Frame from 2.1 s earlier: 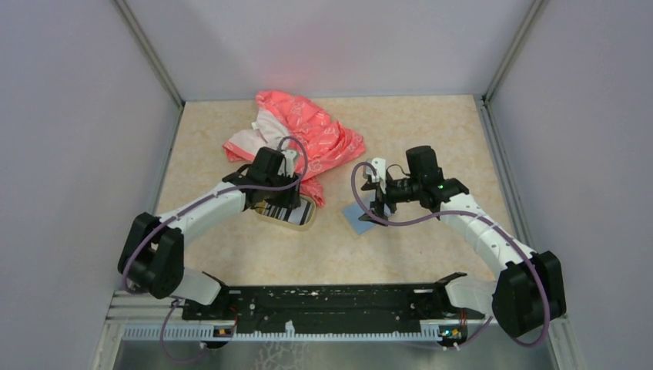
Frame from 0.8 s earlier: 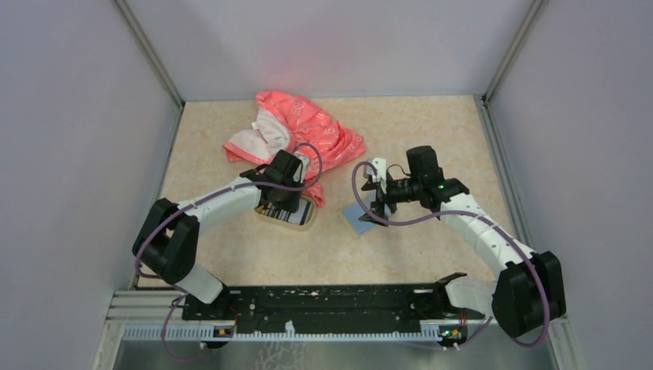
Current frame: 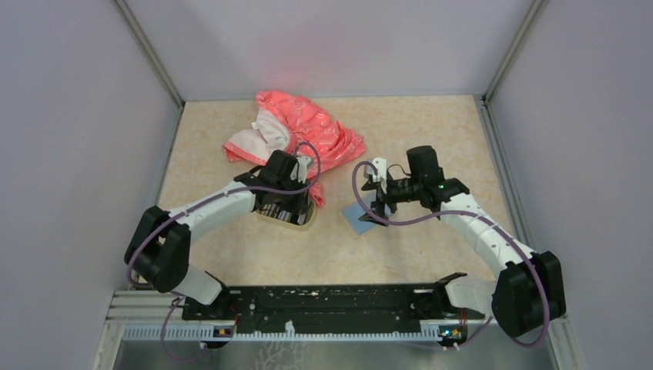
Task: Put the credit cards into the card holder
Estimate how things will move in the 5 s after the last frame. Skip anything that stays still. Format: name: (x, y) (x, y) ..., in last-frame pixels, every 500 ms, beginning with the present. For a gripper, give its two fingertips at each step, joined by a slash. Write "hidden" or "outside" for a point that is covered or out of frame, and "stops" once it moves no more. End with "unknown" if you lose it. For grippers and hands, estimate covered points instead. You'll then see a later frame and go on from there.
black credit card: hidden hidden hidden (295, 210) (297, 210) (303, 211) (314, 211) (329, 211) (338, 210) (340, 215) (339, 227)
robot's left gripper: (304, 209)/(308, 211) (302, 211)/(307, 212) (300, 210)/(303, 211) (298, 210)/(301, 210) (296, 208)/(296, 208) (295, 198)/(295, 198) (318, 219)/(318, 219) (325, 213)/(325, 213) (334, 211)/(334, 211) (318, 205)/(328, 227) (327, 210)/(333, 225)
robot's right gripper: (359, 217)/(362, 189) (359, 217)/(362, 189) (359, 217)/(362, 189) (359, 217)/(362, 189) (359, 217)/(362, 189) (360, 224)/(360, 195) (357, 230)/(355, 203) (349, 228)/(347, 209) (338, 224)/(337, 222) (340, 228)/(339, 228) (342, 240)/(342, 240)

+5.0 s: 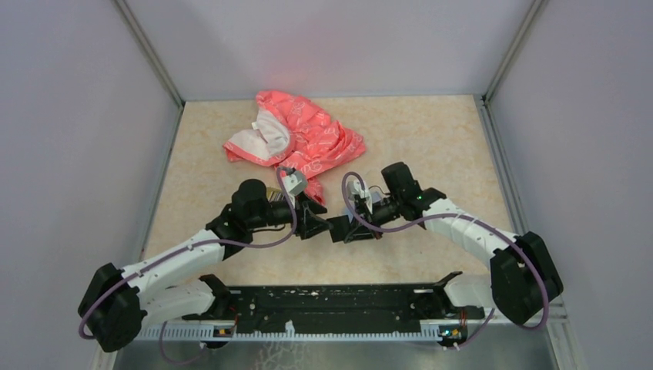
black credit card: (339, 228) (340, 230) (337, 228) (348, 231) (358, 221) (361, 218) stops
robot's left gripper: (327, 211)/(333, 225) (336, 221)/(338, 230) (335, 225)/(335, 225) (343, 230)/(343, 230) (356, 213)/(356, 213) stops
robot's right gripper: (343, 240)/(342, 240) (342, 241)/(342, 240) (344, 244)/(342, 234) (369, 193)/(378, 175) (380, 198)/(389, 186) (383, 200)/(394, 189) stops

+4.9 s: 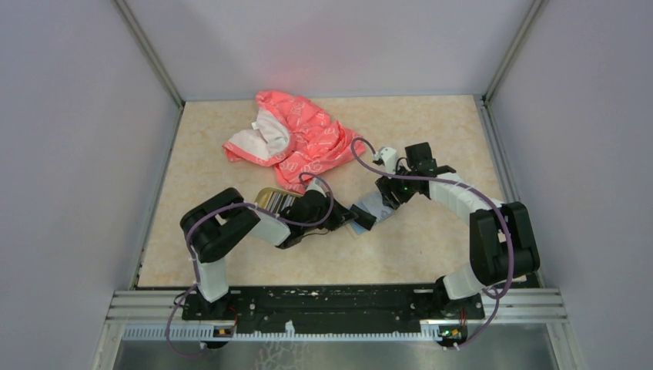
robot's right gripper: (384, 203)/(394, 192) (384, 201)/(394, 190) (384, 201)/(394, 190) (383, 201)/(393, 191) (383, 201)/(393, 191) (383, 202)/(393, 191) (382, 202)/(392, 191) (382, 202)/(392, 191) (367, 211)/(367, 209) (357, 224)/(357, 224) (361, 221)/(361, 221)

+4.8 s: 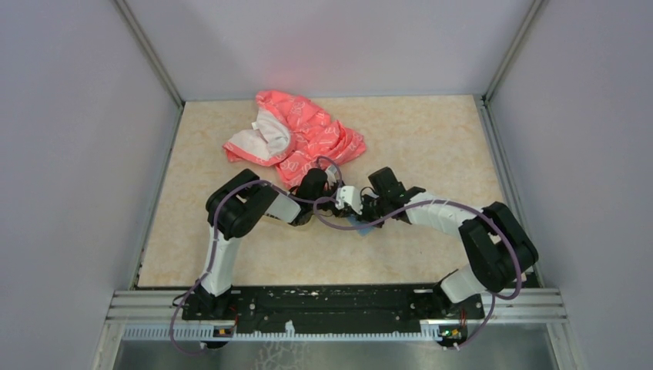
robot's left gripper: (366, 209)/(367, 208) (366, 209)/(368, 207) (367, 209)/(368, 207) (366, 208)/(368, 205) (363, 207)/(365, 205) (363, 207)/(364, 205) (363, 207)/(364, 206) (363, 207)/(364, 206) (366, 193)/(368, 192) (317, 186)/(333, 193) (281, 207)/(305, 211)
robot's right gripper: (360, 221)/(360, 221) (362, 219)/(362, 218) (365, 215)/(365, 214) (368, 212)/(368, 212) (373, 208)/(373, 208) (372, 206)/(372, 206) (372, 205)/(372, 204) (375, 201)/(375, 200) (385, 184)/(394, 177) (385, 195)/(396, 188) (385, 199)/(396, 192)

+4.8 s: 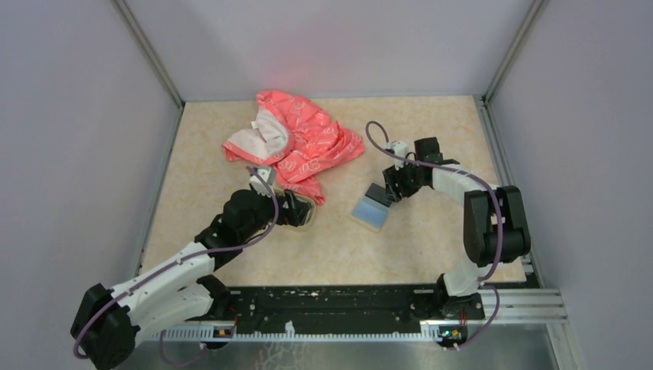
robot's left gripper: (287, 198)/(310, 204) (282, 215)/(303, 218) (286, 206)/(305, 213) (288, 207)/(299, 211) (296, 209)/(301, 212) (299, 213)/(306, 216) (298, 212)/(304, 213) (302, 213)/(307, 213) (303, 218)/(307, 218) (300, 209)/(303, 209) (298, 207)/(301, 207)
robot's right gripper: (385, 197)/(396, 191) (386, 199)/(395, 193) (385, 181)/(393, 173) (382, 183)/(389, 174) stops

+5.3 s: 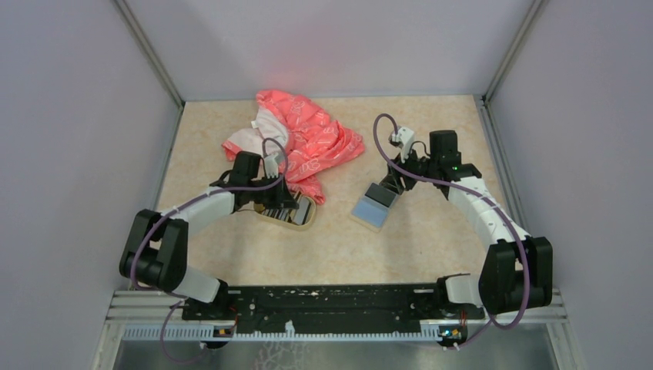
gold credit card with black stripe: (293, 205) (287, 200) (302, 209) (332, 225) (351, 225) (352, 220) (350, 214) stops
robot's left gripper: (297, 206)/(298, 206) (288, 199)/(288, 199) (292, 203)/(292, 203) (329, 226)/(329, 226) (352, 226)/(352, 226) (351, 221)/(354, 227) (319, 221)/(331, 241) (331, 217)/(338, 235) (346, 223)/(348, 228) stops
robot's right gripper: (380, 183)/(388, 174) (380, 184)/(387, 174) (375, 214)/(376, 194) (370, 233)/(366, 213) (359, 230)/(357, 217) (357, 222)/(357, 221) (356, 211)/(356, 211) stops

